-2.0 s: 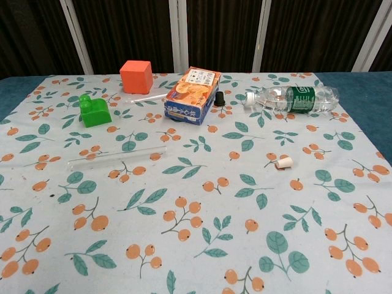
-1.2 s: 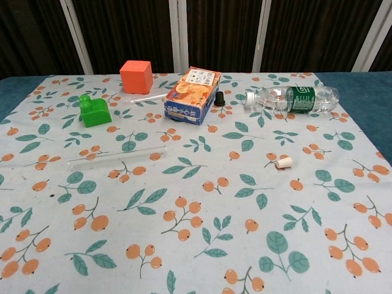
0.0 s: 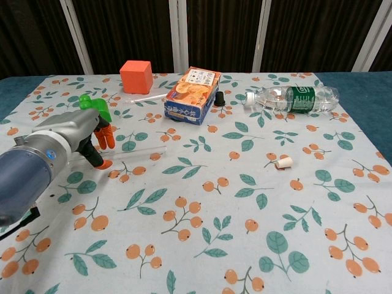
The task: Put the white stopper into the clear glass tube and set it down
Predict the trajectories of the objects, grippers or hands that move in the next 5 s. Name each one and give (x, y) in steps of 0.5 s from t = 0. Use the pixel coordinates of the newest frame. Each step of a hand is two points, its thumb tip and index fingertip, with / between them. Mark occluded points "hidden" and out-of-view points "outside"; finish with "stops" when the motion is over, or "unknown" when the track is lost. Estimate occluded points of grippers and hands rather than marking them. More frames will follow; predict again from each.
clear glass test tube: (117, 158) (117, 158) (117, 159) (125, 151) (136, 125) (136, 108) (127, 85) (111, 62) (107, 54) stops
left robot hand: (110, 163)/(112, 147) (116, 165)/(116, 151) (118, 164)/(118, 154) (124, 156)/(125, 147) (133, 132)/(135, 123) (130, 116)/(133, 106) (120, 94)/(124, 83) (104, 71)/(108, 61) (100, 64)/(104, 54) stops
right robot hand: outside outside outside outside outside outside (368, 143)/(349, 113) (321, 151)/(306, 129) (300, 161)/(287, 144) (294, 169)/(282, 154) (291, 169)/(282, 156)

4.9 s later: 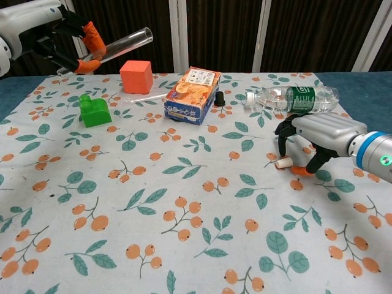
clear glass test tube: (105, 54) (103, 57) (105, 61) (129, 84) (160, 97) (171, 102) (171, 99) (177, 103) (187, 108) (192, 107) (191, 107)
white stopper: (284, 163) (284, 163) (286, 154) (300, 93) (293, 60) (266, 61) (256, 61) (245, 59) (244, 66) (244, 70) (244, 71)
left robot hand: (99, 63)/(103, 53) (97, 66)/(101, 56) (99, 70)/(102, 60) (124, 92)/(126, 82) (156, 106)/(157, 97) (169, 110)/(168, 102) (169, 108)/(168, 100) (176, 108)/(175, 101) (186, 114)/(184, 107) (191, 114)/(188, 106) (190, 113)/(188, 106)
right robot hand: (292, 169)/(282, 156) (289, 170)/(282, 158) (289, 160)/(284, 148) (302, 101)/(298, 87) (296, 68)/(291, 54) (269, 68)/(264, 55) (259, 68)/(254, 55) (248, 66)/(243, 53) (248, 73)/(242, 60) (248, 77)/(241, 64) (247, 78)/(241, 65)

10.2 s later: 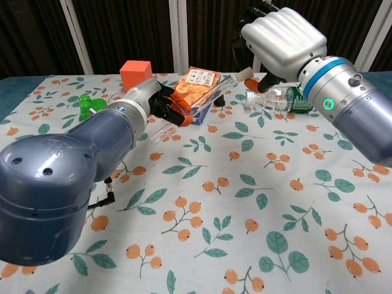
clear glass test tube: (193, 110) (195, 109) (197, 110) (198, 110) (198, 107) (198, 102) (194, 102) (189, 107) (180, 122) (170, 143) (167, 155)
white stopper: (244, 75) (243, 75) (243, 77) (243, 78) (243, 76) (245, 78) (243, 87) (237, 98) (229, 117) (218, 141) (216, 154)
left robot hand: (192, 116)/(189, 110) (194, 116)/(192, 109) (196, 117)/(194, 110) (198, 117)/(196, 110) (199, 114)/(197, 107) (198, 109)/(196, 102) (192, 108)/(190, 100) (185, 112)/(183, 104) (175, 128)/(175, 119) (165, 150)/(165, 140) (164, 160)/(164, 151)
right robot hand: (246, 82)/(241, 69) (244, 83)/(241, 69) (244, 85)/(240, 71) (244, 86)/(239, 72) (244, 85)/(239, 71) (248, 84)/(232, 50) (262, 90)/(240, 43) (279, 93)/(258, 47) (292, 85)/(272, 39) (303, 75)/(286, 28) (307, 72)/(292, 24)

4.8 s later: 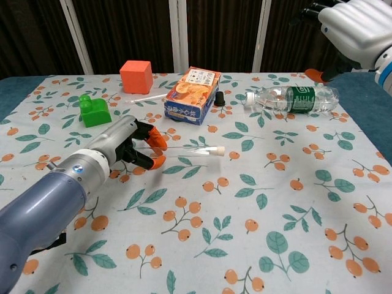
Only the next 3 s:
clear glass test tube: (168, 152) (166, 158) (164, 162) (159, 163) stops
white stopper: (217, 151) (215, 160) (213, 166) (209, 164) stops
left robot hand: (164, 158)/(165, 148) (163, 164)/(164, 154) (162, 167)/(163, 157) (154, 160)/(157, 150) (147, 144)/(149, 131) (98, 107)/(100, 62) outside
right robot hand: (306, 72)/(290, 24) (309, 72)/(294, 24) (314, 71)/(299, 23) (315, 70)/(302, 22) (322, 65)/(309, 12) outside outside

